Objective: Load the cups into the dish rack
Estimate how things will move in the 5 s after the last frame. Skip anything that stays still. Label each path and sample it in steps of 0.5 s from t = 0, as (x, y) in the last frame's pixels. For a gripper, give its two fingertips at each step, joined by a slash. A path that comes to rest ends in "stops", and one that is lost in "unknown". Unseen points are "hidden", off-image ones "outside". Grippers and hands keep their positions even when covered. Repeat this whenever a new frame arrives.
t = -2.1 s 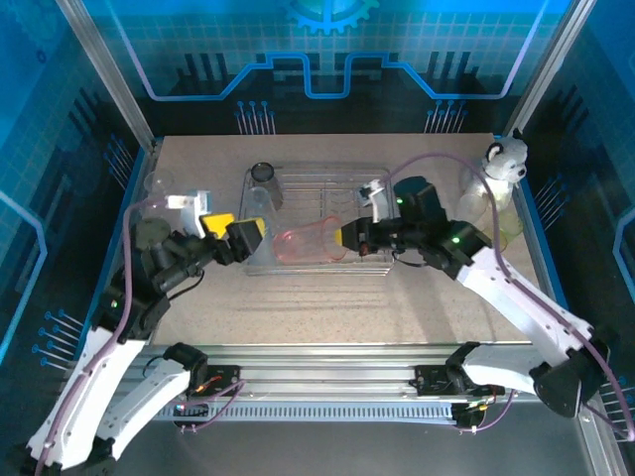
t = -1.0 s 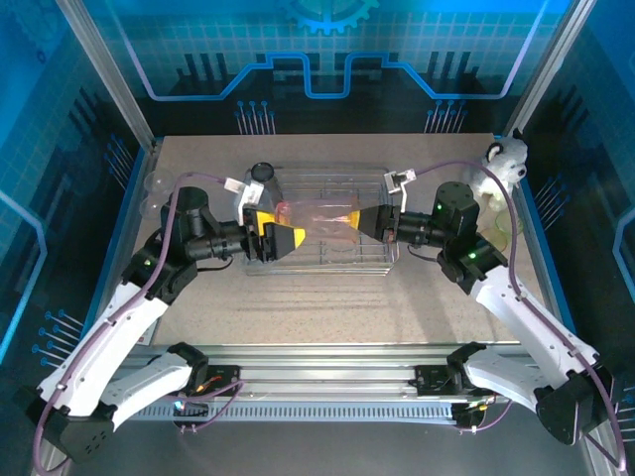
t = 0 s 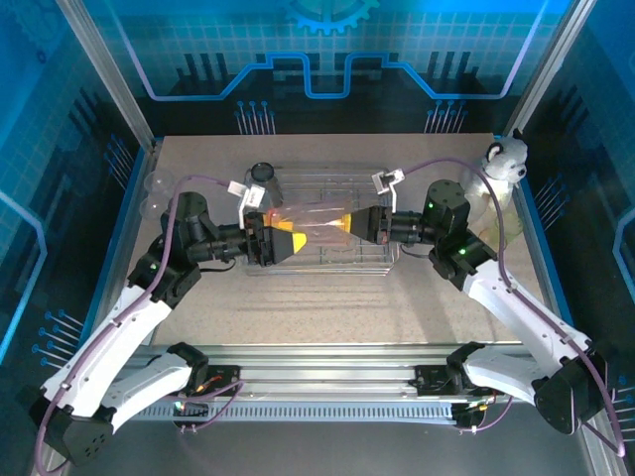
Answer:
pink translucent cup: (308, 226) (305, 234) (295, 207) (295, 201) (303, 202) (302, 203) (301, 202) (299, 196) (298, 204) (293, 235) (291, 241)
robot's left gripper: (293, 225)/(305, 236) (303, 231)/(305, 240) (279, 215)/(296, 216) (267, 200)/(293, 200) (285, 193)/(309, 199) (285, 194)/(308, 203) (288, 195)/(309, 205) (288, 186)/(308, 197) (287, 182)/(312, 195) (287, 180)/(312, 193) (263, 174)/(297, 182)
robot's right gripper: (337, 223)/(337, 223) (331, 230)/(331, 230) (371, 218)/(382, 222) (411, 232)/(424, 238) (412, 234)/(426, 240) (412, 235)/(426, 241) (412, 233)/(426, 239) (416, 248)/(431, 255) (415, 248)/(430, 255) (415, 252)/(429, 258) (386, 230)/(409, 235)

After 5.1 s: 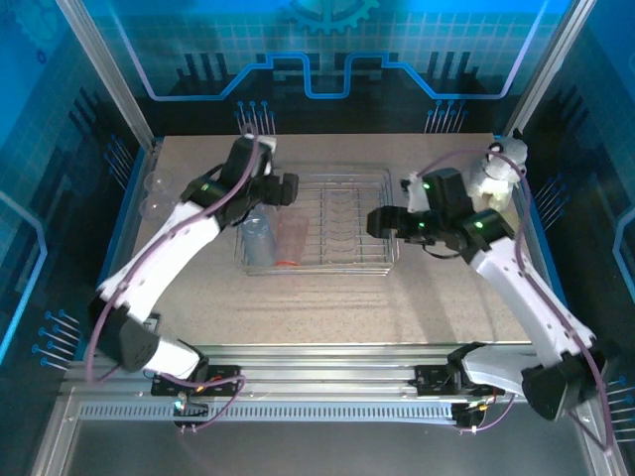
pink translucent cup: (291, 241) (291, 241) (291, 241) (292, 241) (292, 237) (299, 235) (312, 212) (314, 178) (310, 171) (307, 170) (305, 169)
robot's left gripper: (251, 177)/(288, 183) (214, 196)/(255, 197) (207, 206)/(248, 207) (208, 212)/(248, 214) (210, 215)/(250, 217) (211, 215)/(250, 218) (234, 214)/(269, 225) (271, 211)/(300, 235) (274, 197)/(307, 215) (284, 193)/(316, 206) (288, 188)/(313, 193)
robot's right gripper: (369, 225)/(395, 228) (295, 226)/(326, 226) (281, 232)/(312, 232) (281, 230)/(308, 229) (281, 225)/(307, 223) (286, 223)/(309, 221) (317, 205)/(337, 212) (321, 162)/(333, 176) (320, 160)/(331, 174) (316, 160)/(326, 173) (315, 159)/(325, 173)

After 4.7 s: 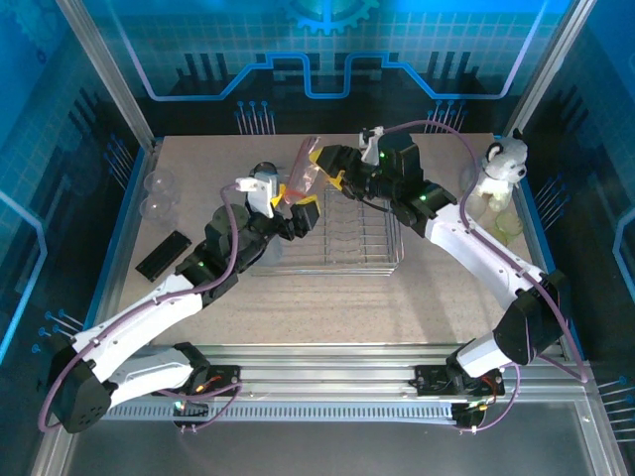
pink translucent cup: (307, 170) (304, 169) (303, 169) (297, 171) (288, 160) (302, 173) (306, 190) (306, 201) (304, 205) stops
robot's left gripper: (285, 187)/(315, 197) (292, 189)/(310, 192) (292, 189)/(310, 192) (282, 193)/(302, 194) (268, 174)/(291, 174) (285, 175)/(308, 176) (287, 187)/(309, 187) (292, 198)/(312, 199) (290, 201)/(310, 203) (288, 202)/(309, 205) (284, 202)/(312, 205)
robot's right gripper: (316, 159)/(326, 173) (314, 159)/(325, 173) (312, 159)/(325, 175) (313, 179)/(334, 194) (388, 193)/(423, 197) (404, 219)/(441, 222) (413, 232)/(451, 236) stops

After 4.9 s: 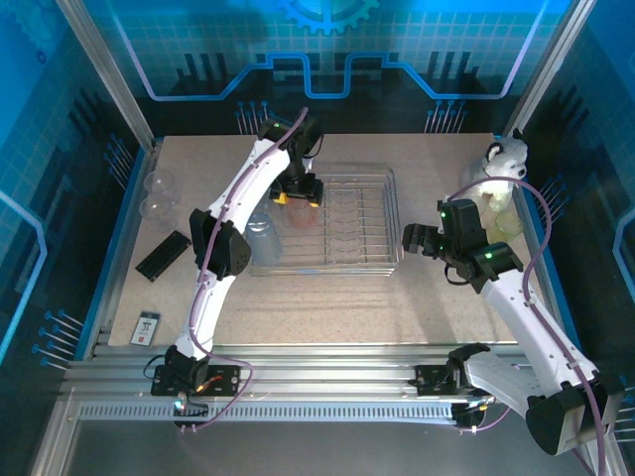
pink translucent cup: (303, 208) (304, 210) (305, 211) (307, 212) (308, 211) (309, 207) (306, 193) (305, 182) (303, 182) (300, 187) (301, 188)
robot's left gripper: (285, 202)/(311, 205) (284, 200)/(314, 203) (281, 201)/(312, 205) (287, 198)/(318, 201) (291, 194)/(316, 196) (294, 192)/(313, 192) (284, 180)/(303, 180) (290, 165)/(308, 166) (288, 164)/(307, 166) (283, 173)/(302, 174) (288, 172)/(306, 173)

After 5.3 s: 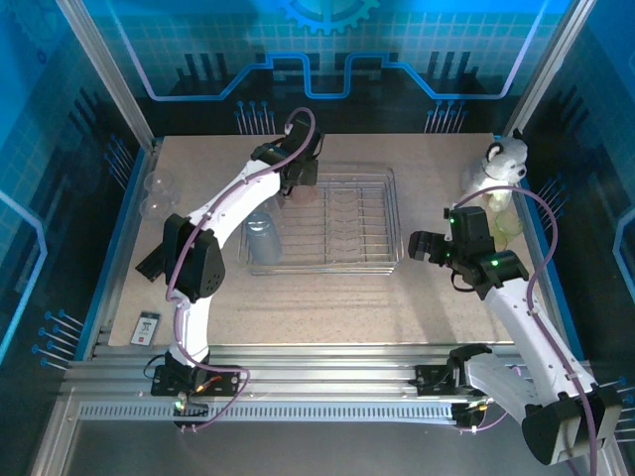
robot's left gripper: (288, 171)/(306, 172) (285, 175)/(303, 176) (288, 177)/(305, 178) (285, 176)/(312, 179) (278, 168)/(313, 172) (209, 139)/(250, 140) (188, 155)/(220, 155) (170, 168)/(199, 165) (166, 177)/(188, 174) (170, 191)/(182, 189) (177, 181)/(180, 181)
robot's right gripper: (417, 242)/(454, 248) (417, 242)/(454, 248) (417, 242)/(453, 248) (417, 242)/(453, 248) (417, 242)/(453, 248) (463, 214)/(503, 224) (443, 201)/(476, 208) (426, 205)/(460, 207) (405, 207)/(440, 204) (401, 207)/(436, 202) (400, 207)/(435, 201)

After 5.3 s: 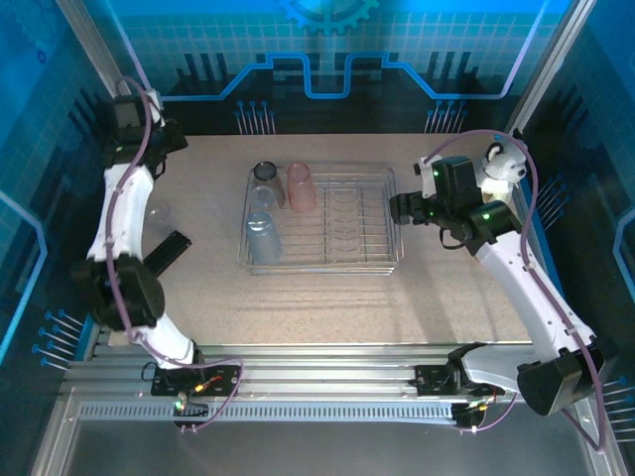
clear plastic cup: hidden (234, 138) (283, 152) (295, 161) (295, 164) (297, 166) (314, 175) (315, 198) (310, 212) (307, 215) (305, 217)
robot's left gripper: (172, 132)/(175, 131) (233, 131)/(234, 131) (276, 146)/(275, 146) (291, 156)/(290, 156) (291, 159)/(290, 159) (296, 170)/(286, 170) (213, 190)/(245, 190) (196, 243)/(233, 239) (200, 255)/(236, 251) stops
robot's right gripper: (398, 204)/(432, 197) (361, 172)/(395, 159) (326, 166)/(349, 153) (312, 164)/(328, 152) (300, 171)/(312, 163) (298, 173)/(312, 167) (318, 168)/(339, 161) (305, 202)/(326, 193) (302, 219)/(321, 210) (298, 219)/(317, 209) (297, 220)/(316, 210)

